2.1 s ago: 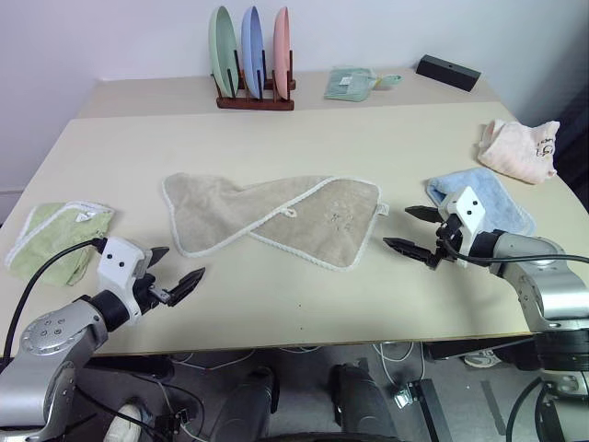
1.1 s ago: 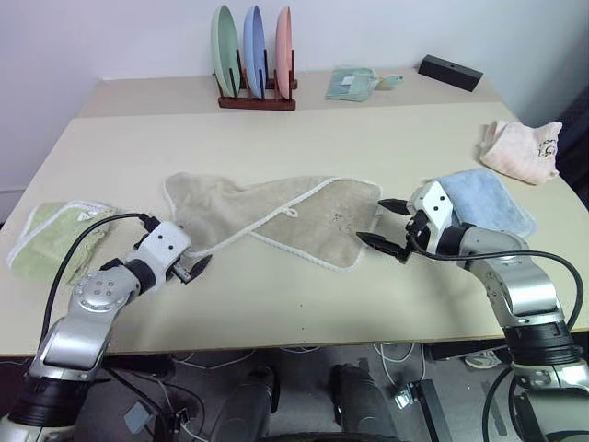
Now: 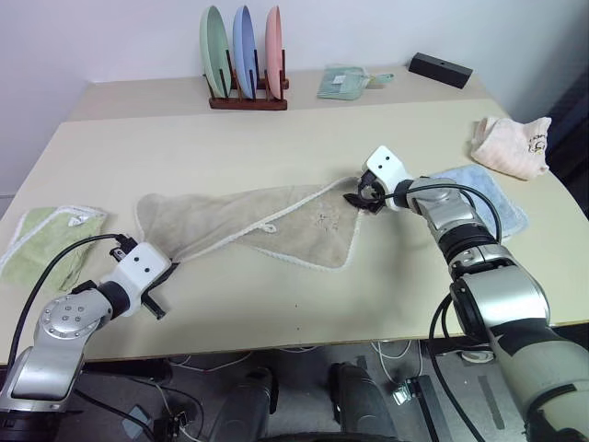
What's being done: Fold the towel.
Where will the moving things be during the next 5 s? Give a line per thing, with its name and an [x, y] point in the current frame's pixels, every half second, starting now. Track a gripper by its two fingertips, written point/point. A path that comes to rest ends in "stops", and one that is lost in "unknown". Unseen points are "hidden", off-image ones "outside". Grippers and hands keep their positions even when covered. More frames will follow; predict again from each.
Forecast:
beige towel with white trim: [258, 224] [265, 208] [266, 185] [264, 211] [260, 223] [264, 221] [267, 219] [267, 219] [267, 219] [280, 219] [313, 218]
left gripper: [176, 262]/[179, 263] [169, 229]/[173, 231] [146, 183]/[150, 186] [140, 218]/[144, 221] [140, 227]/[145, 230] [146, 218]/[155, 222] [135, 208]/[161, 221] [166, 218]/[197, 239] [258, 241]/[281, 272] [277, 247]/[300, 280] [278, 248]/[302, 280]
right gripper: [359, 180]/[343, 195] [365, 161]/[362, 168] [381, 133]/[379, 138] [383, 170]/[380, 177] [374, 190]/[370, 197] [371, 188]/[367, 195] [380, 183]/[372, 197] [398, 201]/[378, 217] [369, 227]/[359, 234] [377, 211]/[385, 222] [428, 208]/[432, 215]

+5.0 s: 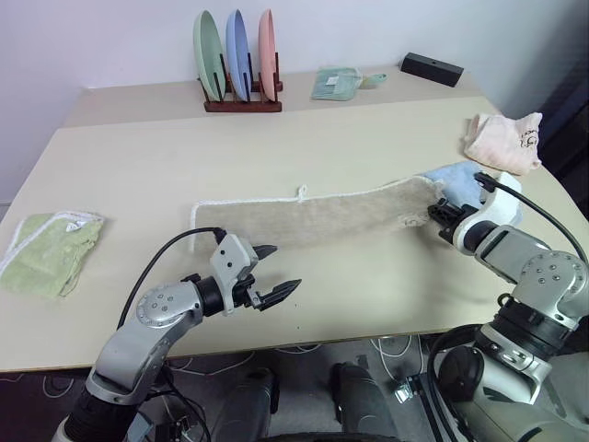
beige towel with white trim: [313, 218] [299, 220] [281, 222] [281, 222] [281, 222] [281, 222] [285, 219] [235, 217] [255, 223] stops
left gripper: [278, 248]/[302, 280] [279, 249]/[303, 281] [281, 250]/[305, 283] [275, 254]/[300, 285] [257, 259]/[285, 281] [219, 267]/[247, 250] [217, 227]/[224, 235] [147, 192]/[152, 195] [265, 228]/[268, 231] [277, 231]/[280, 232] [255, 223]/[258, 226]
right gripper: [428, 208]/[432, 215] [375, 214]/[377, 219] [318, 227]/[315, 231] [331, 207]/[319, 227] [318, 219]/[313, 223] [315, 160]/[295, 205] [306, 182]/[289, 226] [318, 199]/[303, 241] [320, 202]/[304, 243] [308, 207]/[296, 237] [287, 212]/[281, 225]

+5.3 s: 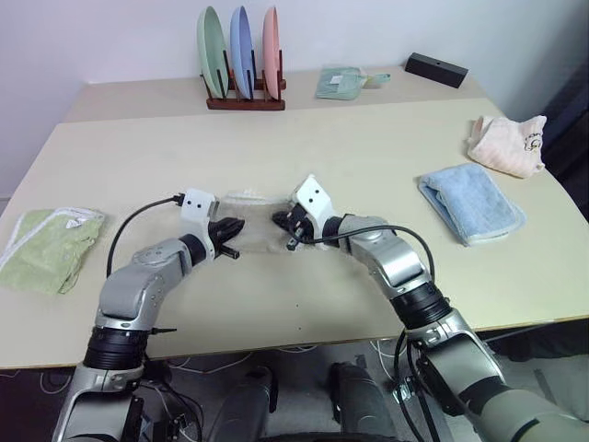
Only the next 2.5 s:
beige towel with white trim: [258, 225] [258, 225] [258, 225] [255, 219] [383, 197] [477, 190]
left gripper: [242, 219]/[245, 222] [211, 215]/[214, 218] [220, 231]/[225, 236] [235, 237]/[241, 241] [272, 233]/[278, 237] [298, 232]/[304, 237]
right gripper: [274, 215]/[271, 218] [307, 204]/[288, 224] [285, 223]/[287, 234] [274, 217]/[279, 224] [396, 198]/[400, 204] [481, 210]/[484, 216]

